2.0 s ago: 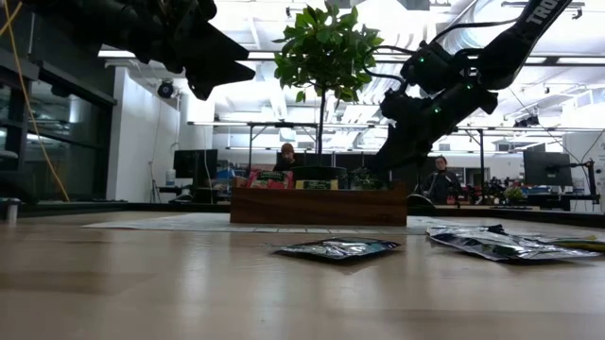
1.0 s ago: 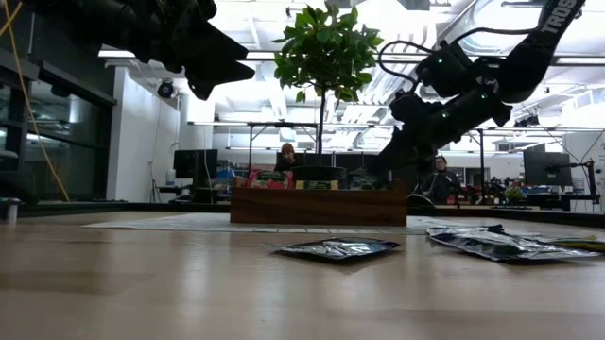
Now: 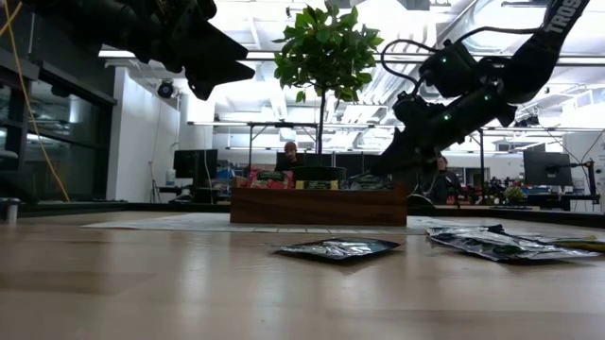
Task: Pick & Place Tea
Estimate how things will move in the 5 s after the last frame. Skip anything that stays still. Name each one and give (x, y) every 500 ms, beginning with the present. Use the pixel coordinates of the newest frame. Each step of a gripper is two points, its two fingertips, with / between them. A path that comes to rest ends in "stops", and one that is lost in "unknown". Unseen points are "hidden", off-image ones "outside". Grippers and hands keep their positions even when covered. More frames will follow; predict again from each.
robot's left gripper: (254, 60)/(248, 40) (254, 60)/(248, 40) (254, 60)/(248, 40) (252, 64)/(245, 43) (250, 68)/(242, 48) (273, 76)/(265, 52) (261, 80)/(251, 47) (261, 101)/(259, 65) (297, 160)/(302, 133) (273, 186)/(277, 166) (268, 190)/(272, 171)
robot's right gripper: (371, 172)/(373, 175) (387, 157)/(388, 158) (407, 184)/(407, 184) (451, 209)/(451, 210) (496, 187)/(496, 187) (520, 162)/(520, 162) (491, 155)/(491, 155) (425, 193)/(425, 193) (404, 190)/(404, 190) (370, 187)/(370, 187) (380, 216)/(380, 216)

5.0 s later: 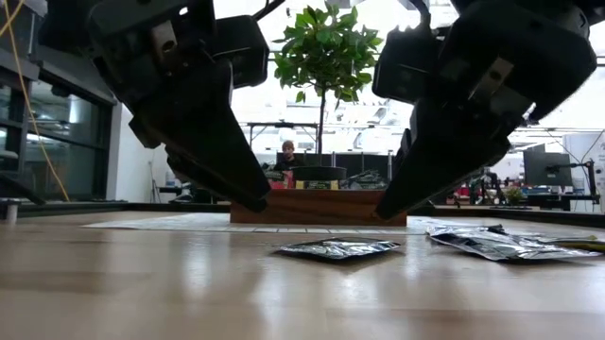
purple blackcurrant tea packet: (337, 248) (345, 245) (316, 246) (315, 245) (315, 245) (316, 242) (319, 221) (331, 180) (340, 166) (342, 165) (325, 169)
robot's left gripper: (268, 190)/(272, 171) (266, 193)/(269, 175) (251, 217)/(263, 189) (255, 232)/(275, 188) (273, 226)/(280, 210) (276, 222)/(276, 222) (257, 237)/(257, 237) (281, 144)/(281, 144) (296, 139)/(296, 139) (300, 137)/(300, 137) (278, 143)/(278, 143)
robot's right gripper: (380, 216)/(380, 216) (392, 267)/(392, 267) (395, 288)/(395, 288) (390, 285)/(390, 285) (386, 282)/(386, 282) (382, 258)/(382, 258) (370, 143)/(368, 149) (350, 101)/(345, 137) (349, 87)/(341, 130) (357, 124)/(353, 137) (347, 144)/(347, 144)

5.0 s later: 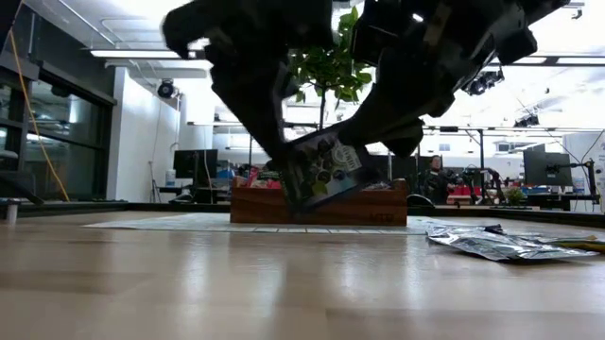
purple blackcurrant tea packet: (325, 169) (334, 138) (362, 0) hidden hidden hidden hidden hidden (308, 0) hidden (345, 0)
robot's left gripper: (278, 143)/(278, 143) (227, 120)/(227, 120) (267, 47)/(267, 47) outside outside outside outside outside outside outside outside
robot's right gripper: (347, 144)/(347, 144) (351, 115)/(351, 115) outside outside outside outside outside outside outside outside outside

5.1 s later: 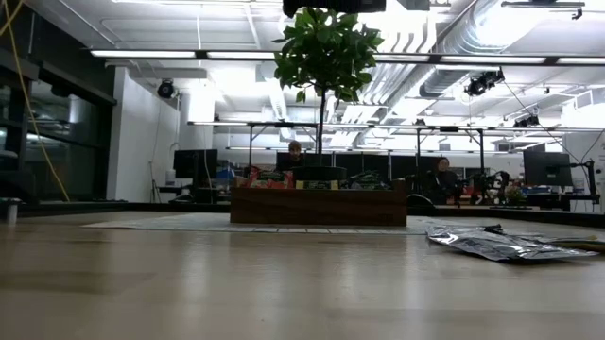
purple blackcurrant tea packet: (345, 0) (345, 0) (352, 1) (372, 6) (382, 59) (374, 122) (366, 156) (363, 176) (362, 179) (364, 181) (365, 184)
robot's left gripper: outside outside outside (312, 29)/(315, 23) (254, 38)/(255, 26) (254, 12)/outside stops
robot's right gripper: outside outside outside outside (391, 32)/(391, 32) (386, 126)/(386, 126) (376, 160)/(376, 160) (374, 178)/(374, 178) stops

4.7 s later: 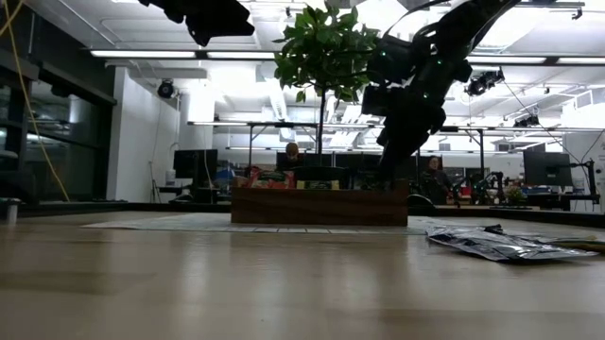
robot's left gripper: (253, 17)/(248, 2) (253, 16)/(248, 0) (252, 15)/outside (251, 18)/(245, 1) (266, 30)/(260, 13) (298, 32)/(290, 10) (320, 46)/(315, 18) (347, 74)/(345, 40) (390, 23)/outside (405, 16)/outside (455, 49)/(461, 17)
robot's right gripper: (379, 179)/(379, 179) (376, 175)/(374, 178) (375, 171)/(373, 176) (390, 132)/(390, 140) (440, 107)/(428, 124) (483, 85)/(459, 104) (536, 146)/(520, 164) (509, 163)/(535, 185) outside outside outside

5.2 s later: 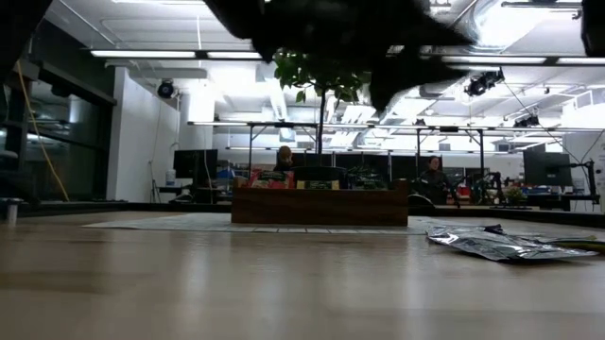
shiny foil tea packet: (510, 247) (510, 247) (510, 247) (510, 247) (510, 247) (520, 248) (529, 251) stops
robot's left gripper: (472, 51)/(479, 18) (497, 78)/(508, 53) (555, 91)/(576, 66) (564, 143)/(588, 133) (555, 143)/(569, 140) (577, 177)/(577, 177) (572, 199)/(572, 199) (575, 173)/(575, 173) (562, 174)/(562, 174) (558, 180)/(558, 180) (561, 179)/(561, 179)
robot's right gripper: outside outside (546, 108)/(546, 108) (534, 133)/(534, 133) (535, 136)/(535, 137) (536, 138)/(536, 138) stops

